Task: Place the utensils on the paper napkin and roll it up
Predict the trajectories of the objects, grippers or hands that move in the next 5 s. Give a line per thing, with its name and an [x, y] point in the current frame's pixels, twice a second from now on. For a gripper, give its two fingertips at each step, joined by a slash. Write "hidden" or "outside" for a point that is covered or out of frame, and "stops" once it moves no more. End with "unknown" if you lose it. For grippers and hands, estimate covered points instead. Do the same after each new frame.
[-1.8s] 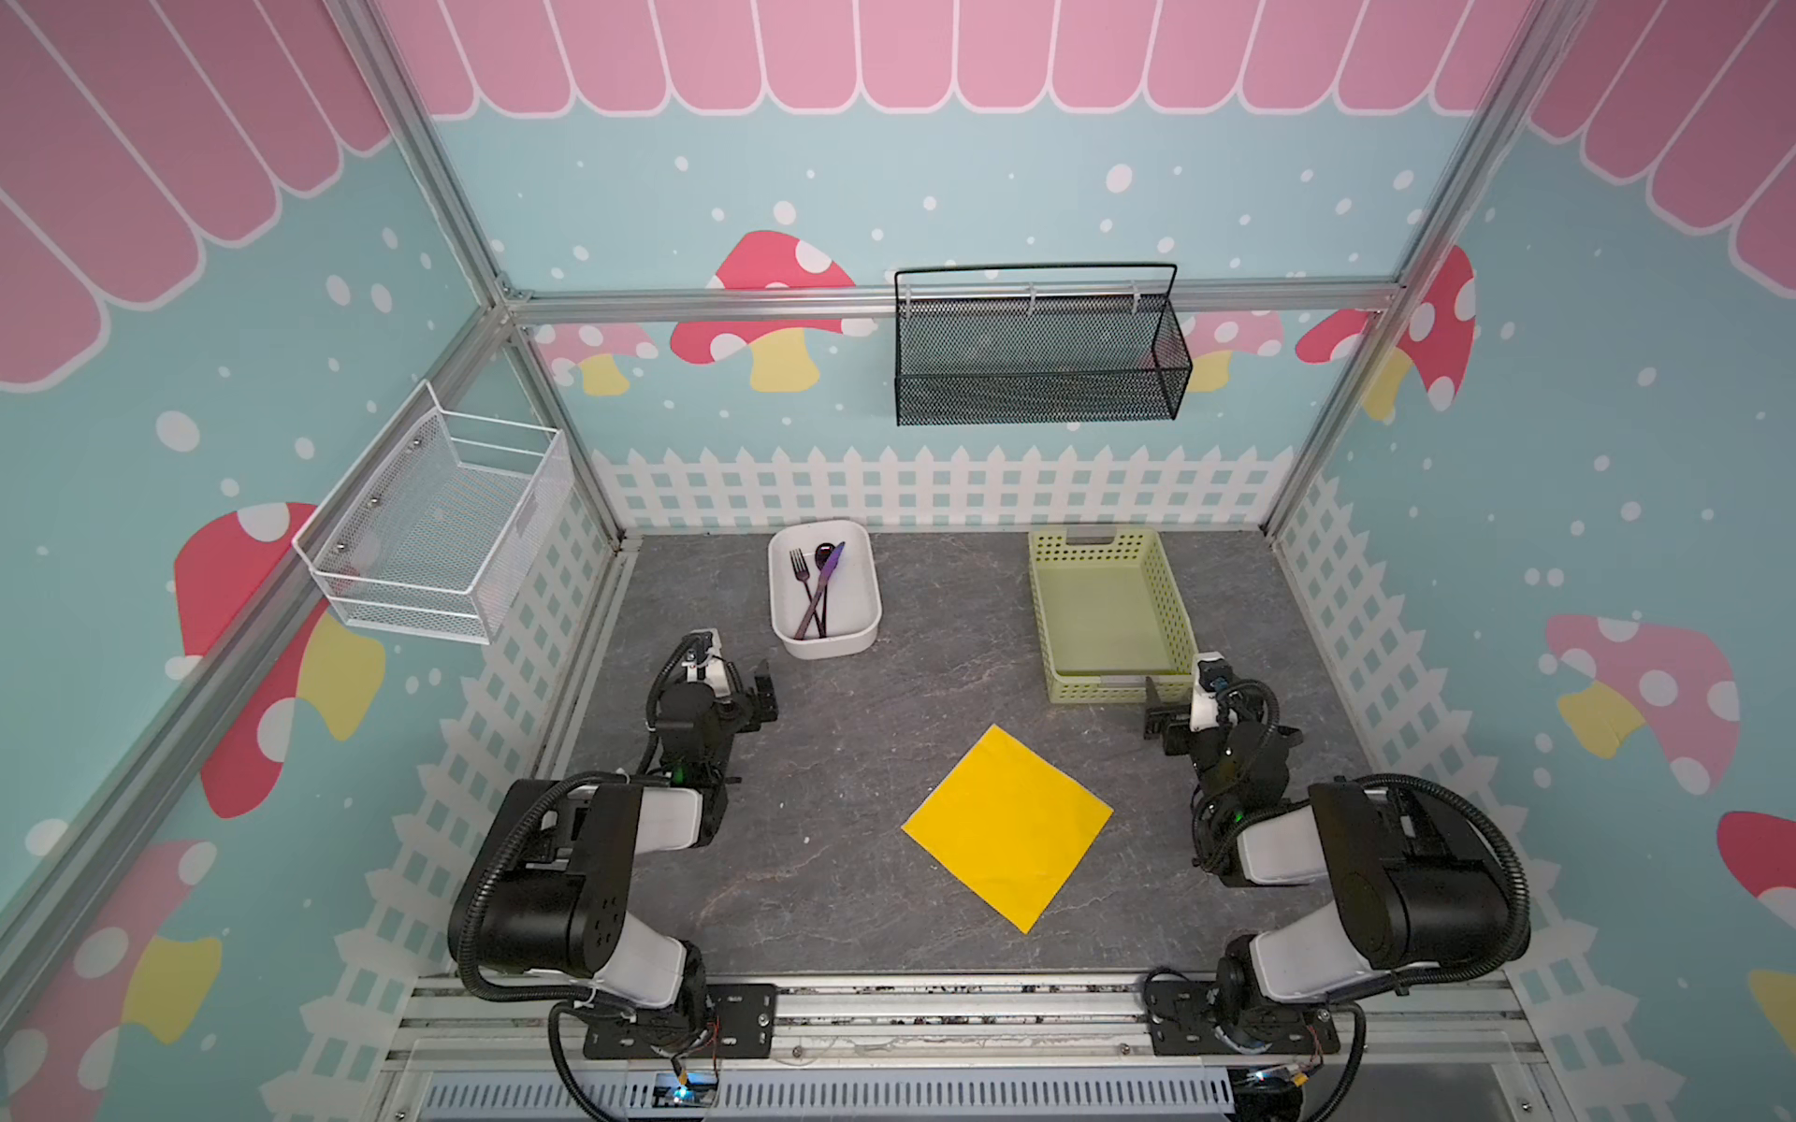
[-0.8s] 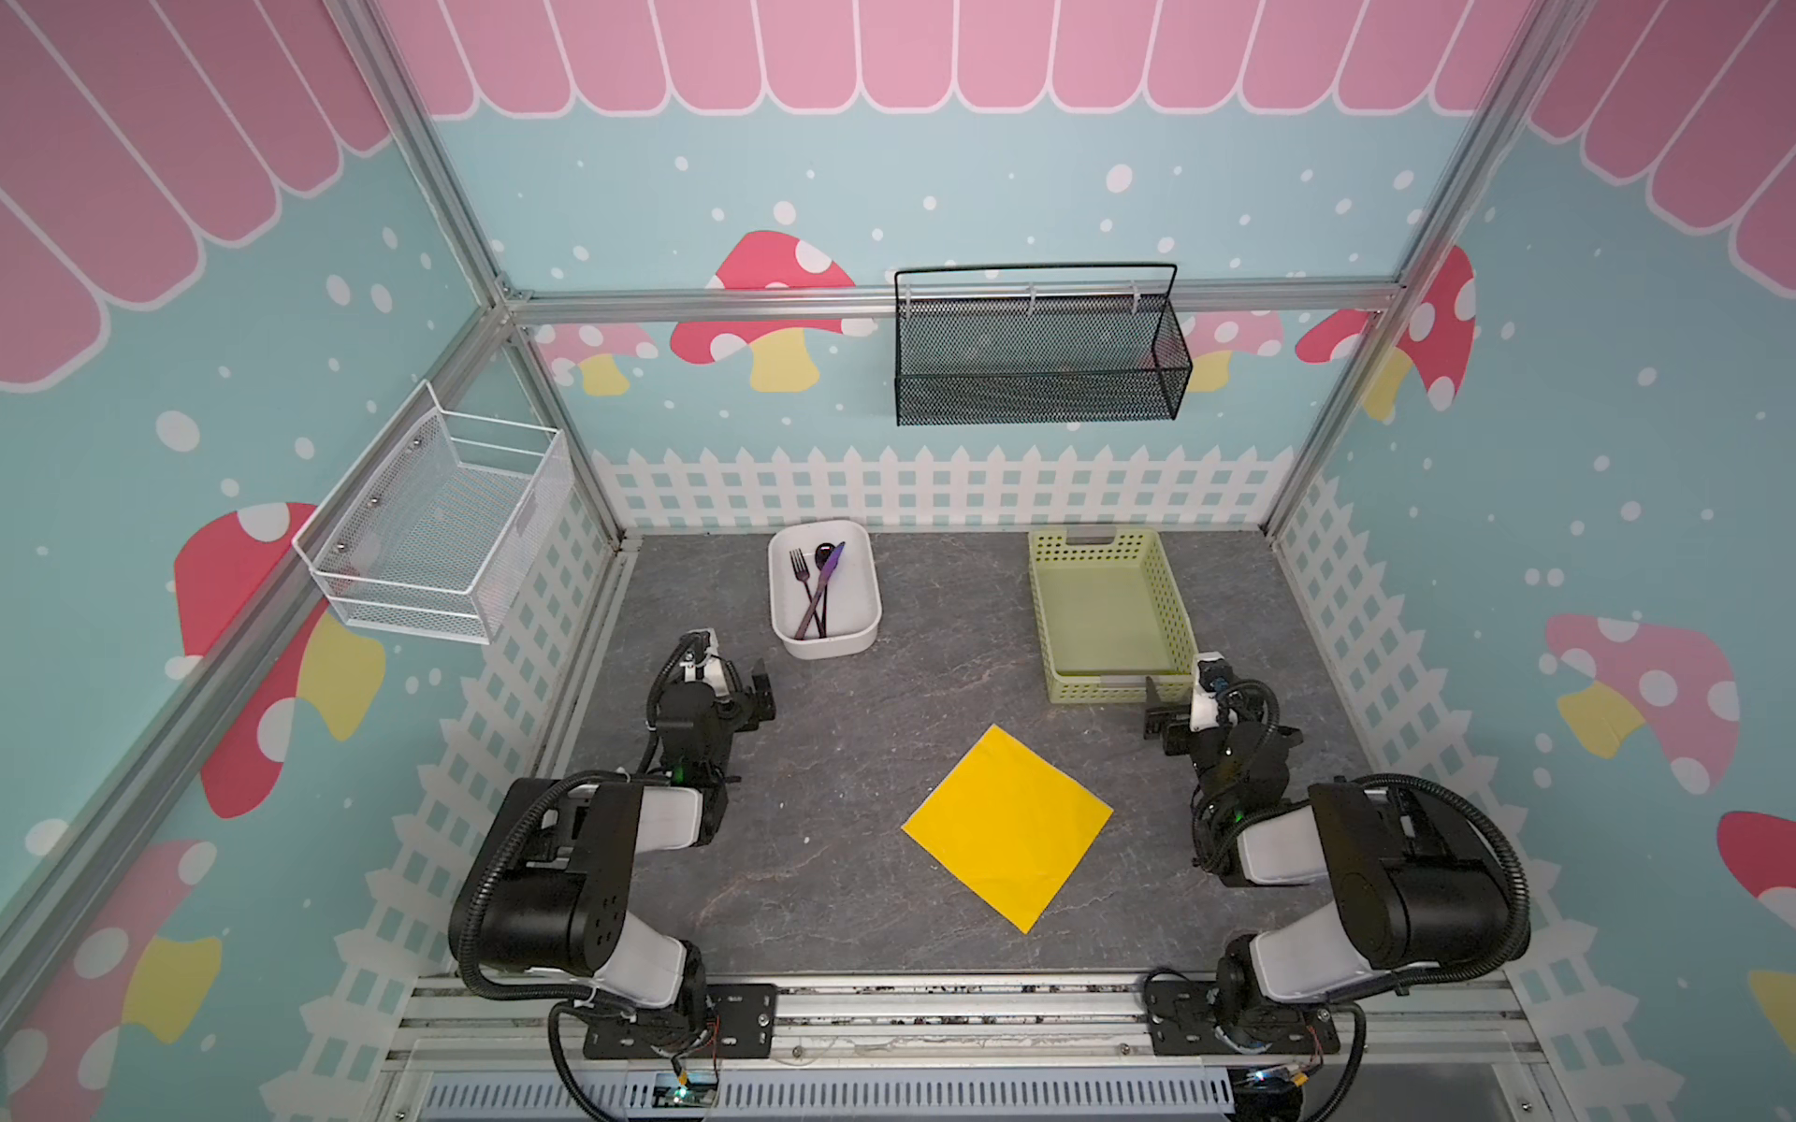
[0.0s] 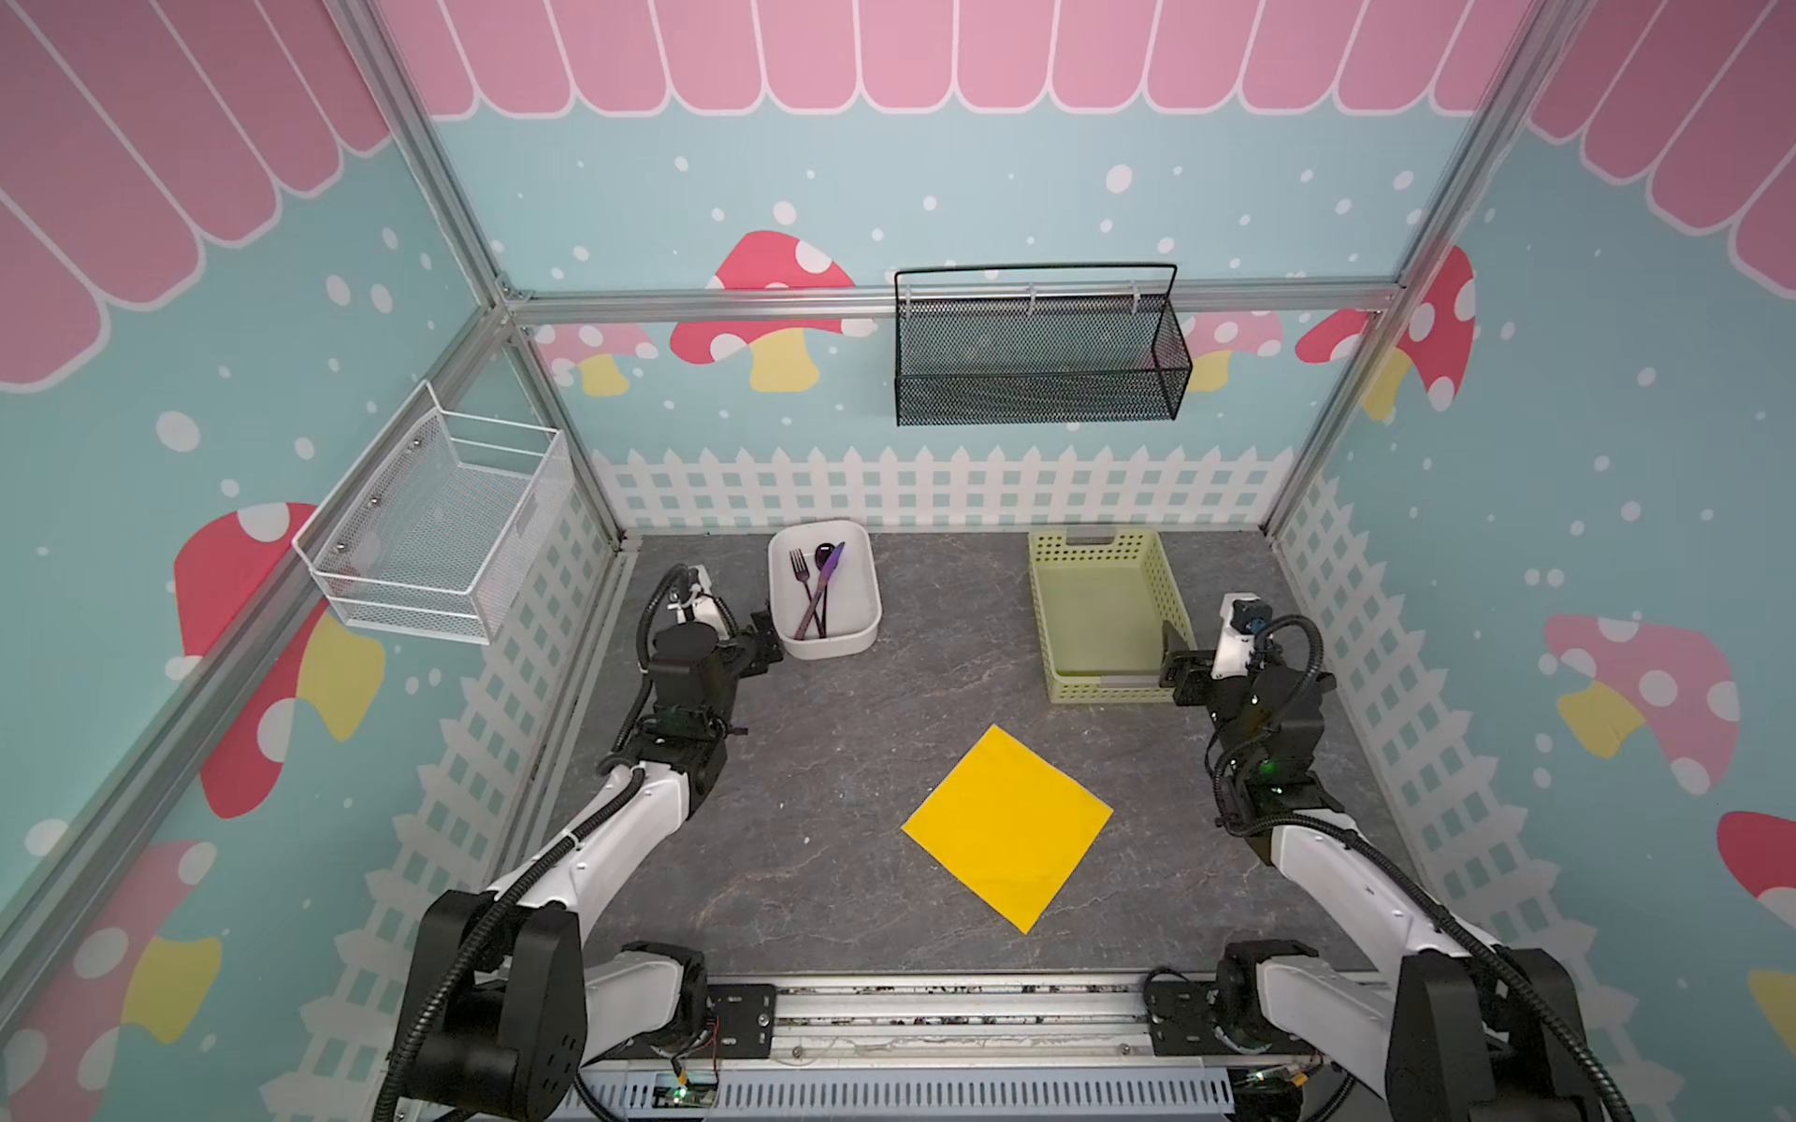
white plastic tub: [825, 586] [825, 586] [825, 586] [825, 586] [825, 586] [825, 586] [825, 586] [826, 589] [834, 603] [838, 612] [843, 622]
dark purple spoon: [822, 583] [822, 583] [822, 583] [822, 583] [822, 583] [822, 583] [822, 583] [822, 583] hidden hidden [842, 626]
dark purple fork: [808, 589] [808, 589] [808, 589] [808, 589] [808, 589] [808, 589] hidden hidden hidden hidden [834, 628]
iridescent purple knife: [819, 589] [819, 589] [819, 589] [819, 589] [819, 589] [819, 589] [819, 589] [820, 592] [825, 606] [830, 616] [834, 627]
robot's left gripper: [699, 614]/[764, 601] [758, 629]/[813, 615] [757, 634]/[814, 625] [741, 633]/[801, 625] [741, 634]/[801, 626] [755, 644]/[812, 636] [818, 609]/[866, 602] [858, 603]/[900, 596] [875, 647]/[916, 641] [887, 668]/[930, 665] [877, 610]/[913, 611]
robot's right gripper: [1169, 624]/[1228, 626] [1054, 688]/[1091, 687] [975, 788]/[1006, 789] [952, 802]/[982, 805] [932, 784]/[961, 788] [934, 748]/[963, 755] [980, 687]/[1008, 695] [996, 697]/[1024, 704] stops

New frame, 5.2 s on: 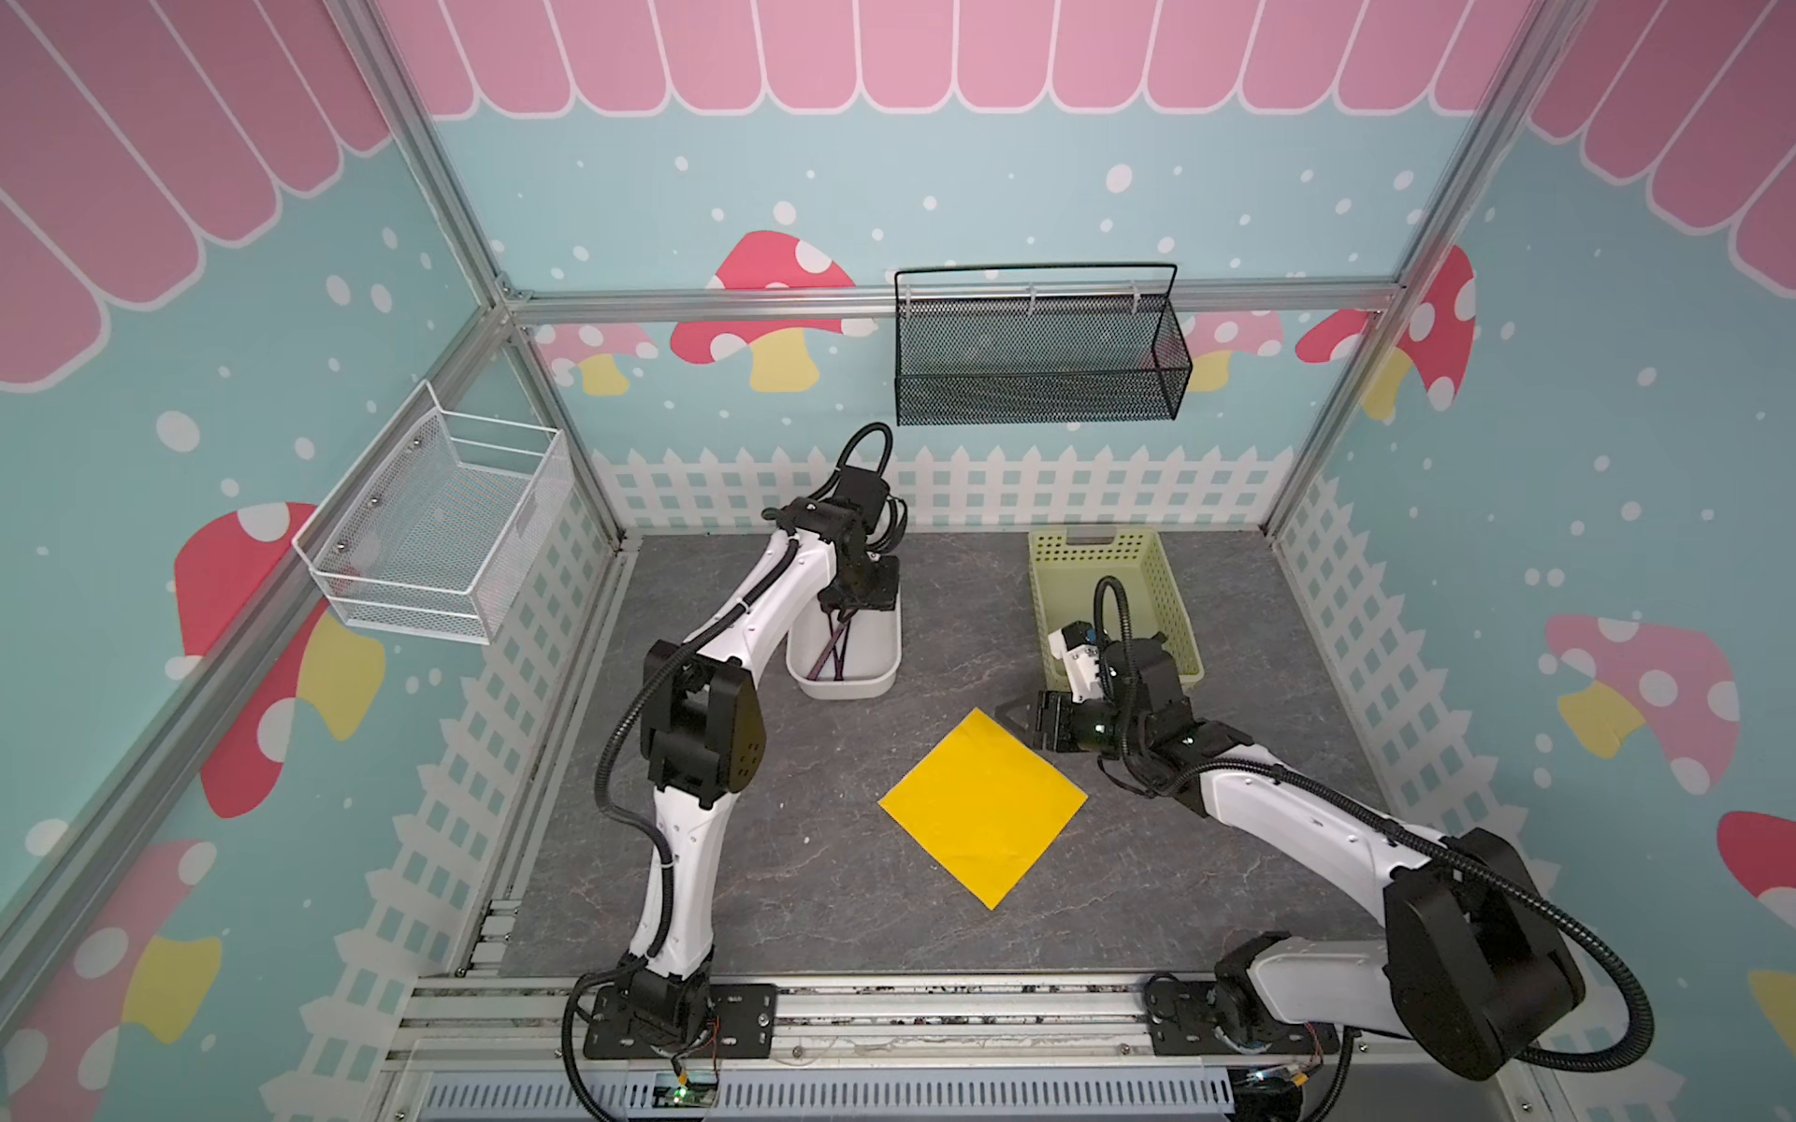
robot's left gripper: [859, 601]/[889, 601] [831, 617]/[854, 617] [834, 613]/[848, 613] [848, 628]/[856, 628] [842, 628]/[853, 628] [836, 629]/[852, 630] [845, 630]/[851, 630] [847, 630]/[851, 630] [852, 629]/[852, 629] [854, 606]/[854, 606] [867, 598]/[867, 598]

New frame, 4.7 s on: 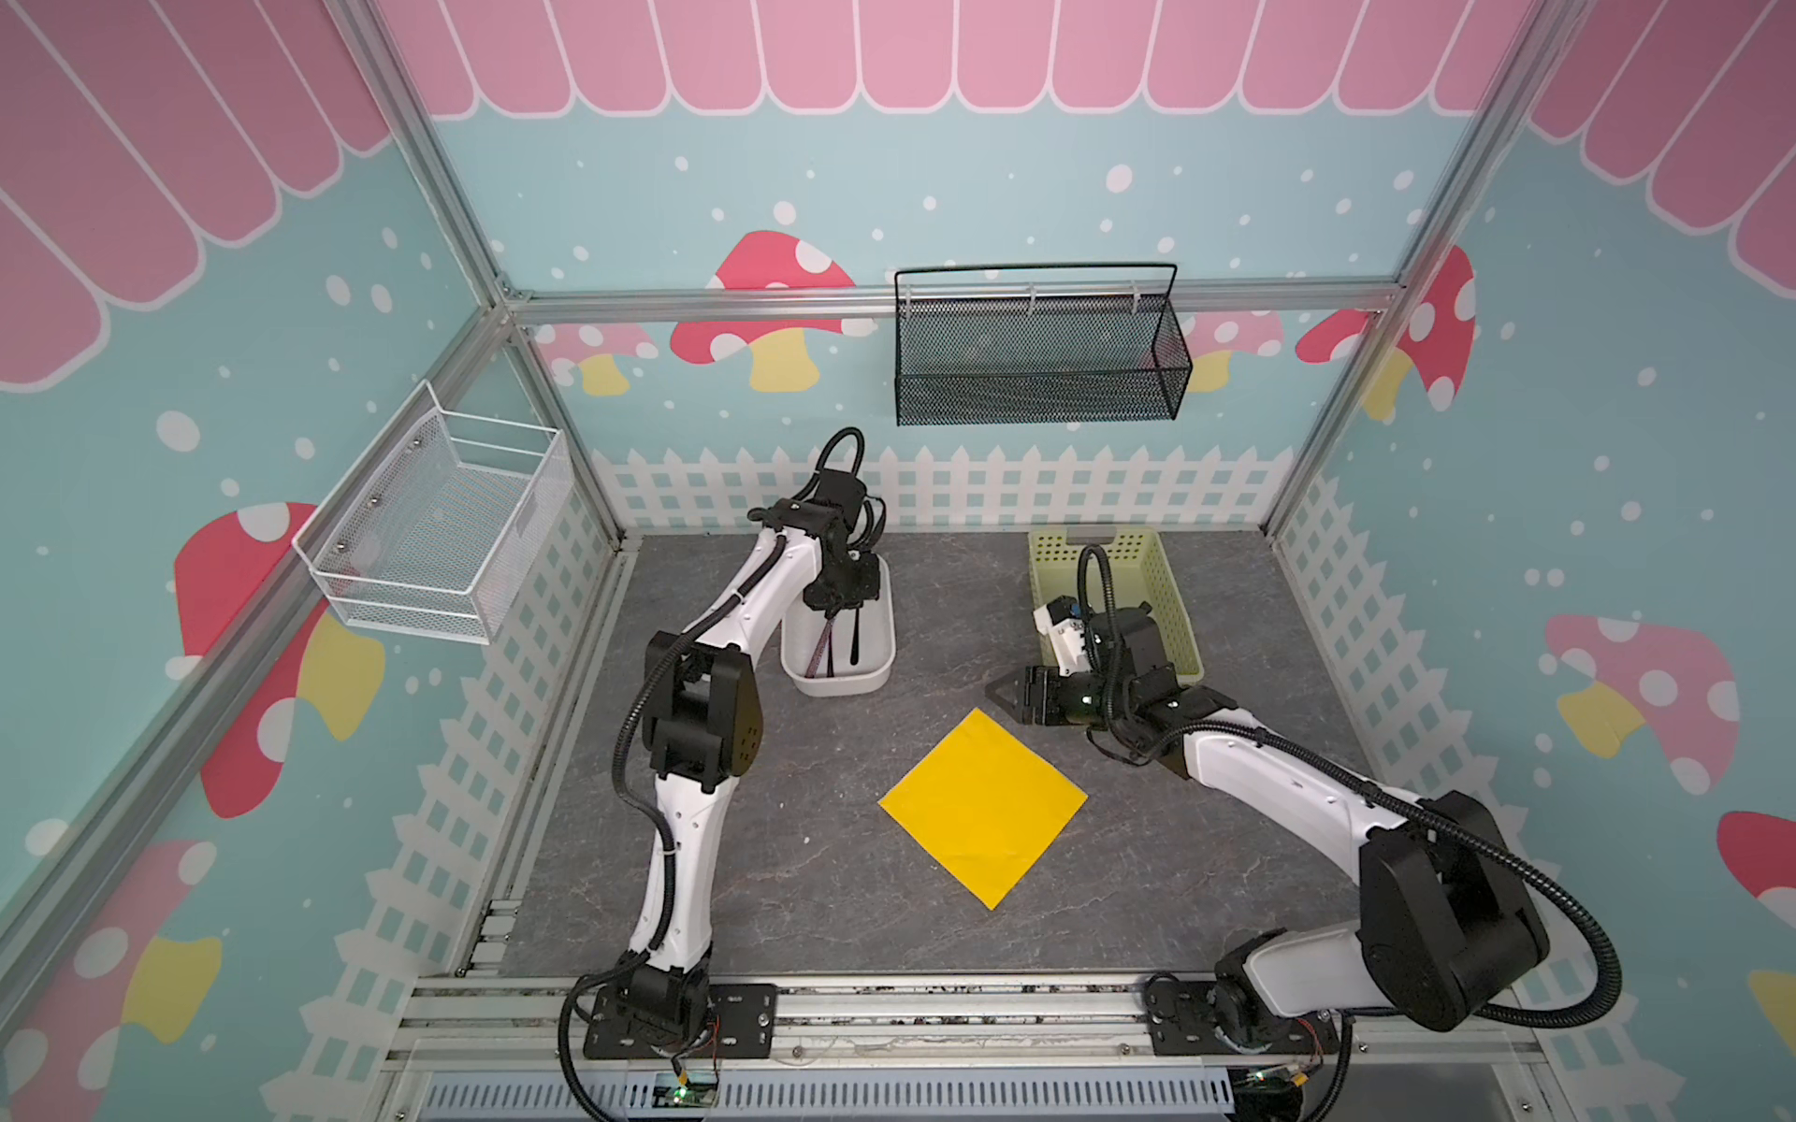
dark purple spoon: [856, 609] [865, 594] [873, 603] [903, 669] [946, 740] [949, 765] [952, 779] stops
robot's left gripper: [858, 601]/[859, 601] [867, 585]/[867, 585] [878, 588]/[878, 588] [903, 649]/[903, 649] [958, 736]/[958, 736] [956, 763]/[956, 763] stops
robot's right gripper: [990, 686]/[1018, 692] [995, 678]/[1024, 684] [1005, 676]/[1034, 682] [1032, 681]/[1063, 685] [1073, 693]/[1106, 698] [1087, 701]/[1121, 704] [1093, 708]/[1128, 710] stops

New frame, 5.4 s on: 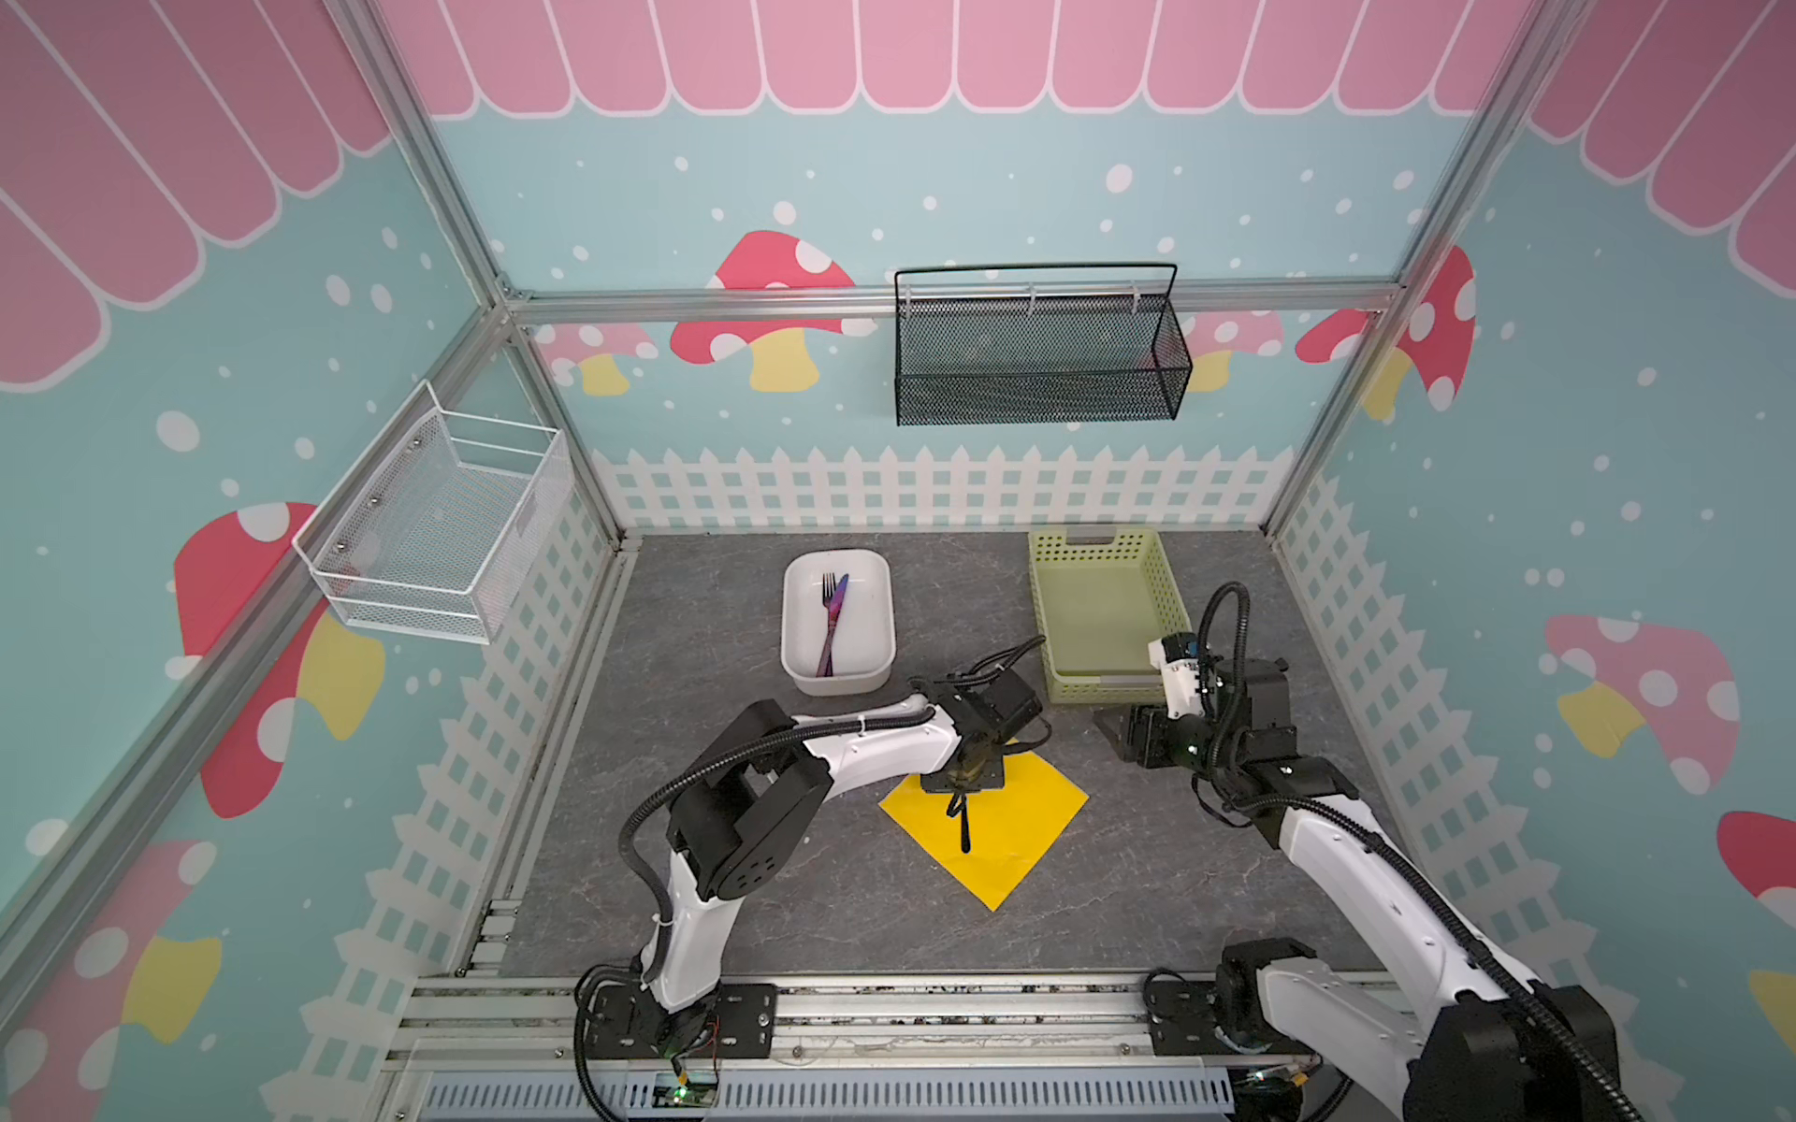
robot's left gripper: [964, 775]/[964, 775] [962, 776]/[965, 776] [960, 776]/[962, 776] [956, 758]/[973, 757] [928, 751]/[928, 751] [892, 671]/[895, 670] [827, 623]/[832, 622] [829, 625]/[839, 624] [821, 636]/[834, 636] [828, 637]/[832, 637] [842, 627]/[844, 627]
robot's right gripper: [1097, 714]/[1131, 717] [1097, 713]/[1131, 717] [1098, 712]/[1132, 716] [1103, 710]/[1136, 714] [1077, 721]/[1094, 725] [1023, 703]/[1041, 706] [1021, 685]/[1040, 688] stops

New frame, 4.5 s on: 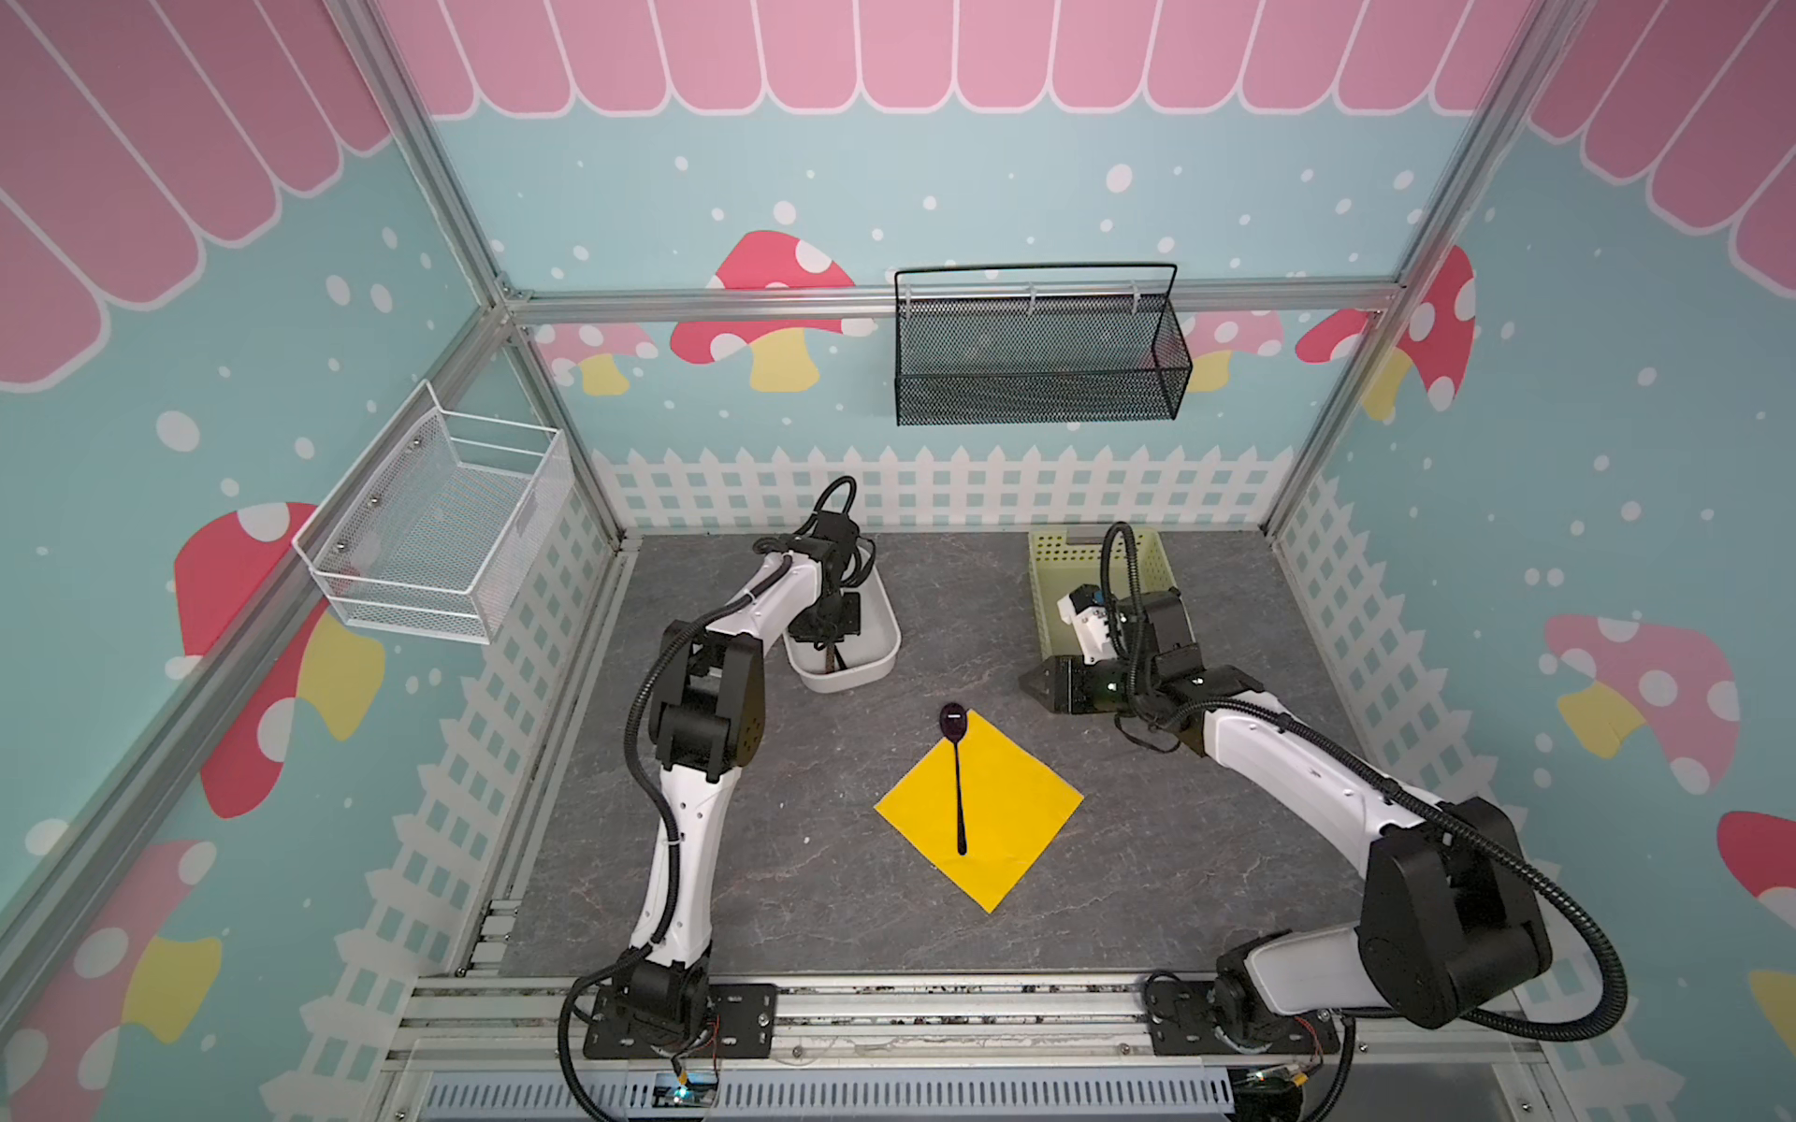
robot's left gripper: [828, 637]/[832, 637] [842, 627]/[844, 627] [850, 630]/[854, 629] [834, 637]/[848, 636] [816, 636]/[832, 635] [805, 600]/[819, 598] [803, 619]/[811, 618] [807, 628]/[812, 627] [811, 627]/[812, 627] [813, 590]/[813, 590] [846, 617]/[846, 617]

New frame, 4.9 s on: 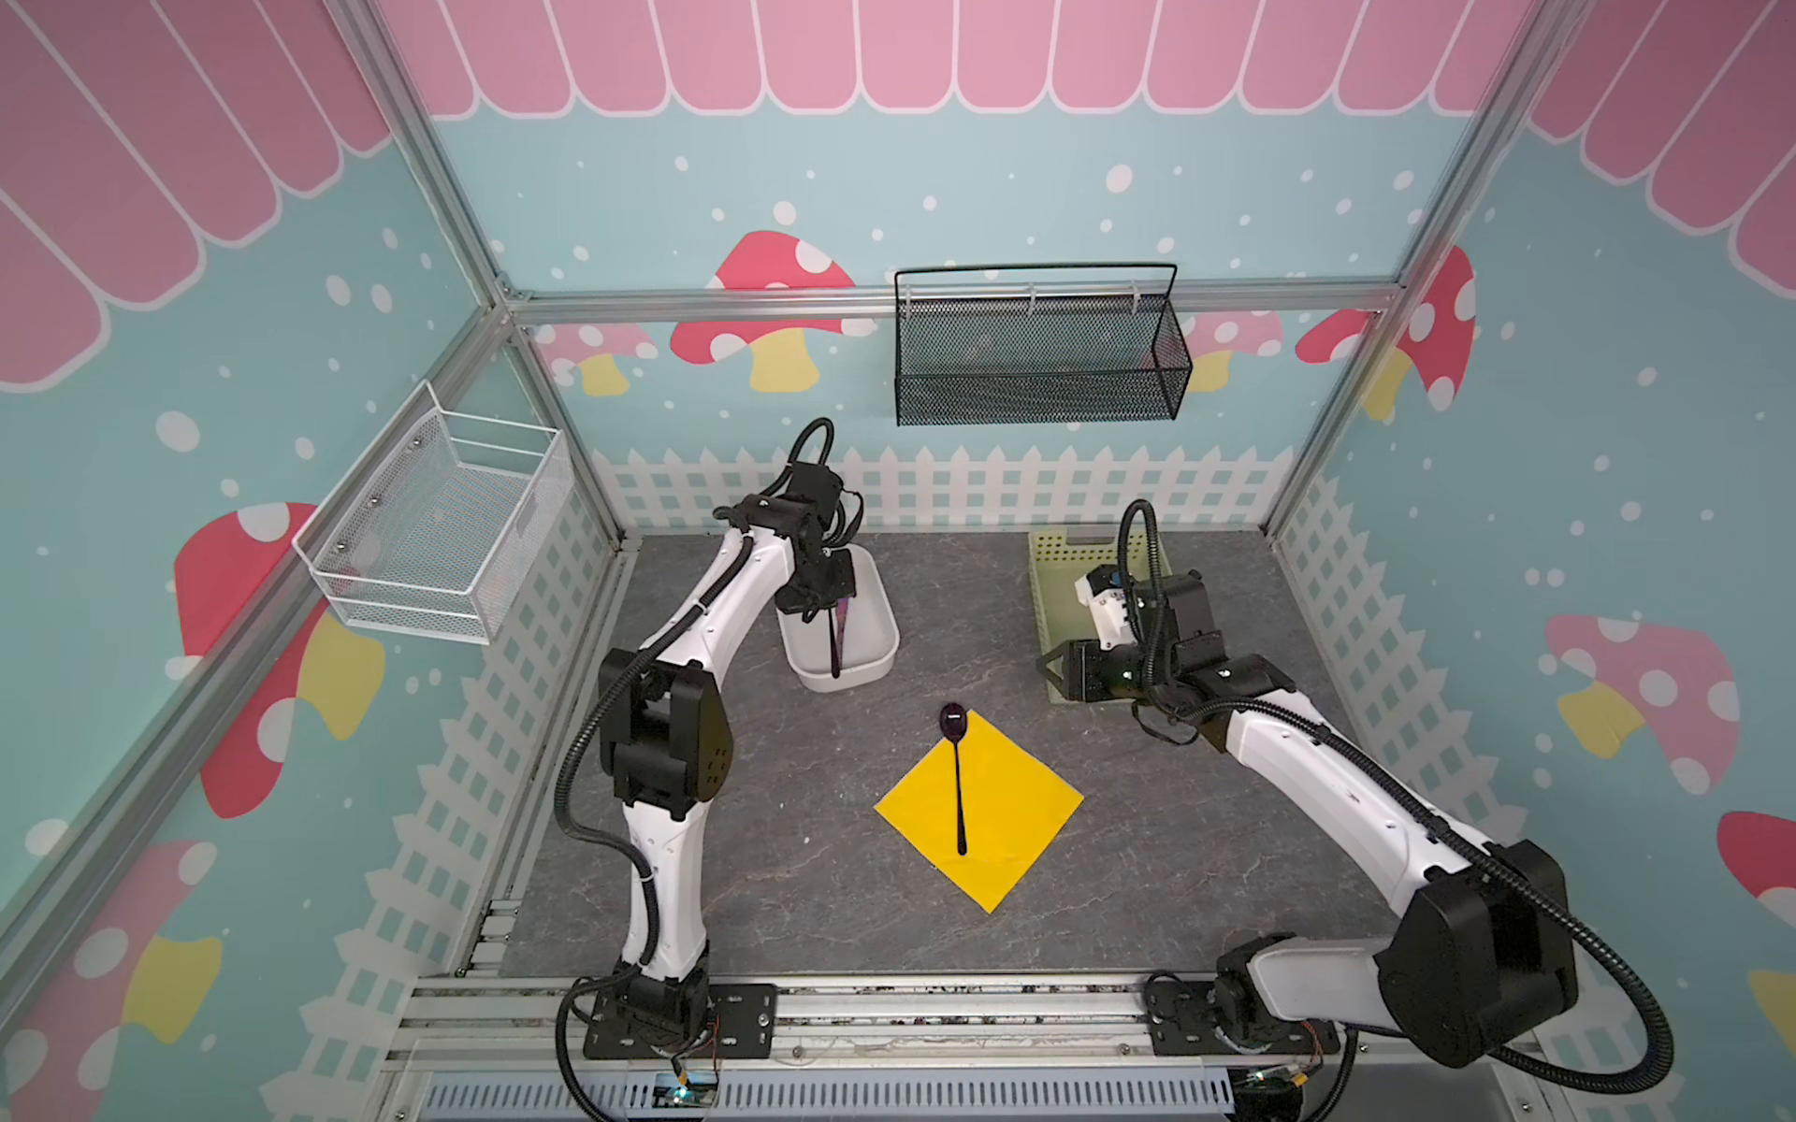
dark purple fork: [831, 611] [918, 707] [976, 770] stops
robot's left gripper: [830, 601]/[830, 601] [921, 689]/[922, 689] [985, 756]/[985, 756] [986, 766]/[986, 766] [986, 767]/[986, 767] [981, 768]/[982, 768] [975, 769]/[977, 769] [971, 757]/[982, 756] [930, 686]/[940, 685] [914, 702]/[918, 702] [873, 695]/[878, 694]
robot's right gripper: [1040, 661]/[1066, 663] [1080, 669]/[1107, 671] [1088, 679]/[1115, 679] [1090, 681]/[1117, 680] [1090, 681]/[1117, 680] [1091, 680]/[1118, 679] [1092, 679]/[1119, 679] [1086, 683]/[1112, 682] [1033, 715]/[1055, 717] [996, 745]/[1009, 748] [972, 711]/[983, 712]

